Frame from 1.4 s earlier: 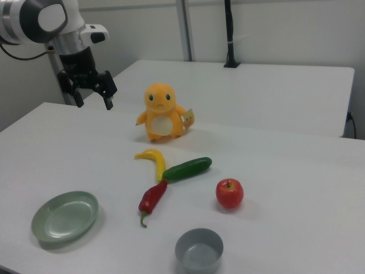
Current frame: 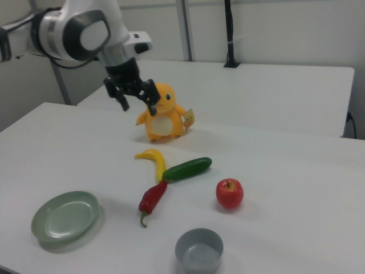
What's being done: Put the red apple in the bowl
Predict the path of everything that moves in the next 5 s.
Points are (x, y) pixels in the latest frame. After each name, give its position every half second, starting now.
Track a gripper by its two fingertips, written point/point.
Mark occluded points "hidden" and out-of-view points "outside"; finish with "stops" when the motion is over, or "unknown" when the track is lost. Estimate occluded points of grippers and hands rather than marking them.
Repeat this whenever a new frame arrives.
red apple: (229, 194) (229, 194) (229, 194) (229, 194) (229, 194) (230, 194) (233, 194) (233, 192) (225, 181) (217, 170) (199, 171)
robot gripper: (125, 110)/(153, 115) (150, 130)/(179, 133) (175, 149)/(205, 151) (198, 168)/(230, 168) (209, 179)/(240, 179) (215, 187)/(246, 187) (218, 193)/(248, 193) (218, 196)/(247, 195) (210, 185)/(240, 184) (202, 174)/(233, 173) (183, 174)/(215, 174)

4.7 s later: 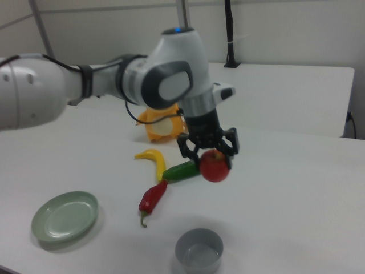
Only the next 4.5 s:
red apple: (214, 166) (190, 174) (186, 198) (196, 232) (200, 248) stops
robot gripper: (199, 170)/(230, 168) (173, 176)/(206, 178) (170, 199)/(203, 203) (180, 231)/(211, 238) (185, 242)/(215, 251) (183, 234)/(216, 244) (165, 195)/(198, 205) (132, 133)/(163, 142) (116, 126)/(146, 133) (100, 118)/(130, 123)

